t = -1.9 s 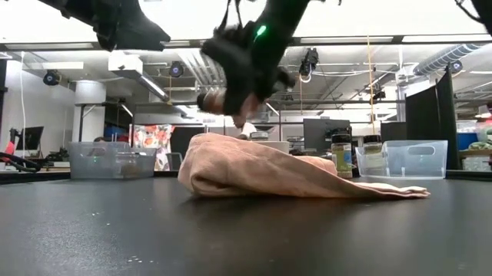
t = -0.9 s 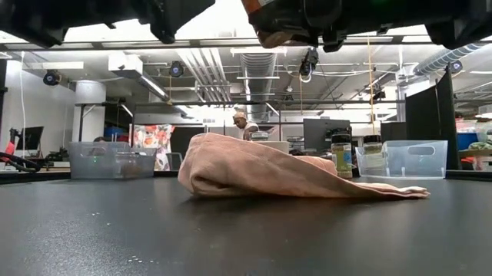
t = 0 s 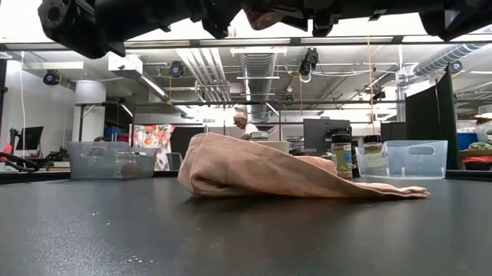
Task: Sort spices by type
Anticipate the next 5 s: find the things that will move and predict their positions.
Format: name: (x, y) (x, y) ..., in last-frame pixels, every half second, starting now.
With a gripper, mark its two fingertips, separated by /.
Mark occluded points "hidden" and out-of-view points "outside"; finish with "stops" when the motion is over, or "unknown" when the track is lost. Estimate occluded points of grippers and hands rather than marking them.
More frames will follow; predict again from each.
red spice bottle with black cap: (263, 2) (258, 8) (236, 34) (237, 36) (238, 38) (256, 43) (300, 54) (335, 76) (368, 100) (393, 123) (388, 137)
left gripper: (265, 0)/(250, 0) (268, 0)/(251, 0) (252, 25)/(244, 29) (253, 24)/(246, 29) (255, 22)/(247, 29) (242, 21)/(235, 23) (209, 21)/(204, 6) (194, 17)/(191, 7) (184, 13)/(182, 11) (176, 10)/(175, 15) (176, 10)/(175, 15)
right gripper: (244, 2)/(249, 12) (246, 14)/(249, 21) (265, 0)/(269, 0) (251, 5)/(255, 7) (237, 9)/(242, 14) (245, 18)/(253, 23) (286, 33)/(302, 34) (321, 57)/(339, 57) (356, 84)/(373, 84) (383, 108)/(399, 108) (377, 121)/(394, 121)

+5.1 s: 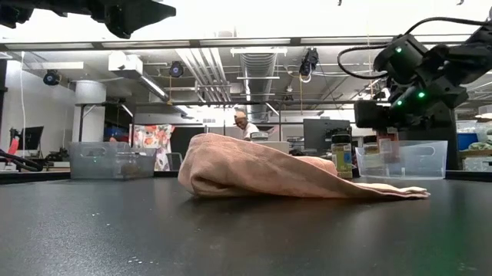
red spice bottle with black cap: (387, 140) (391, 148) (393, 153) stops
left gripper: (176, 10)/(175, 15) (176, 10)/(175, 15) (176, 11)/(175, 15) (176, 12)/(175, 18) (175, 20)/(173, 32) (179, 40)/(178, 45) (171, 68)/(170, 72) stops
right gripper: (376, 124)/(394, 124) (379, 131)/(397, 131) (379, 134)/(401, 134) (372, 125)/(403, 125) (352, 83)/(381, 83) (314, 56)/(330, 56) (302, 75)/(307, 75) (324, 123)/(327, 123) (334, 118)/(344, 119) (334, 127)/(350, 127) (334, 141)/(350, 140)

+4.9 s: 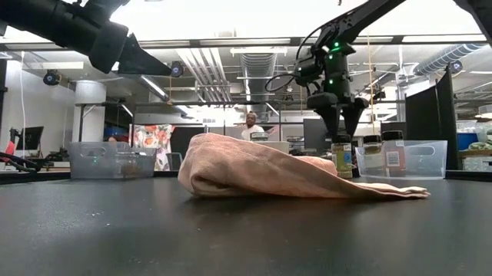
spice bottle with yellow-green label: (342, 156) (342, 156) (340, 144) (338, 131) (336, 108) (355, 98) (372, 102) (376, 104) (380, 108) (382, 110) (382, 117)
left gripper: (172, 71)/(171, 75) (172, 71)/(171, 75) (173, 70)/(171, 74) (173, 69)/(171, 73) (173, 68)/(171, 73) (176, 57)/(175, 62) stops
right gripper: (334, 139)/(350, 139) (334, 149)/(350, 145) (333, 135)/(347, 132) (332, 122)/(345, 119) (332, 99)/(344, 97) (349, 92)/(363, 88) (365, 96)/(381, 92) (369, 98)/(385, 93) (371, 103)/(389, 98) (373, 105)/(390, 99) (373, 112)/(389, 105)

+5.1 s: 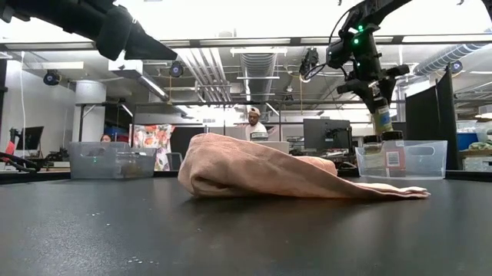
spice bottle with yellow-green label: (382, 118) (388, 131) (392, 140) (392, 142) (391, 143) (391, 143) (391, 143) (391, 143) (389, 145) (386, 148) (383, 152)
right gripper: (373, 113)/(389, 107) (378, 125)/(394, 118) (382, 132)/(398, 123) (382, 134)/(399, 125) (381, 135)/(399, 127) (380, 136)/(398, 129) (380, 136)/(398, 130) (380, 136)/(399, 130) (379, 137)/(398, 131) (378, 141)/(394, 135) (377, 144)/(391, 140)

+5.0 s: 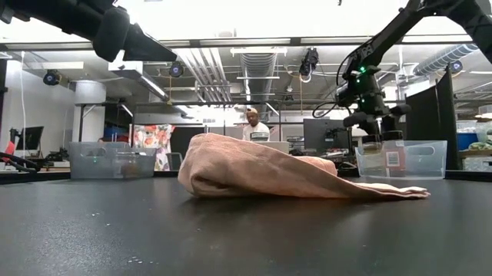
left gripper: (178, 56)/(176, 61) (178, 56)/(176, 61) (178, 56)/(176, 61) (178, 56)/(176, 61) (177, 56)/(175, 61) (177, 55)/(172, 62) (177, 54)/(169, 63) (181, 41)/(173, 55) (182, 35)/(175, 50) (159, 27)/(156, 43) (136, 19)/(138, 36)
right gripper: (377, 144)/(391, 140) (374, 147)/(390, 142) (371, 147)/(388, 142) (359, 133)/(379, 130) (326, 104)/(350, 101) (298, 81)/(318, 78) (269, 58)/(286, 55) (273, 54)/(287, 51) (269, 54)/(283, 52) (288, 41)/(298, 41) (306, 28)/(313, 29)

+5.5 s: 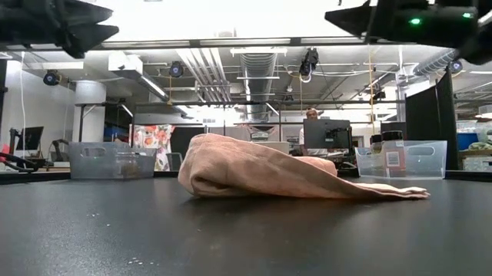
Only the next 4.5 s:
left gripper: (113, 12)/(119, 29) (119, 35)/(123, 46) (121, 51)/(124, 62) (121, 55)/(126, 67) (122, 58)/(126, 71) (123, 61)/(127, 73) stops
right gripper: (324, 15)/(327, 18) (367, 10)/(369, 14) (407, 0)/(411, 0) (383, 38)/(386, 35) (379, 33)/(383, 29) (382, 45)/(386, 41) (389, 72)/(392, 69) (392, 64)/(394, 60) (388, 67)/(391, 62) (385, 68)/(388, 64)

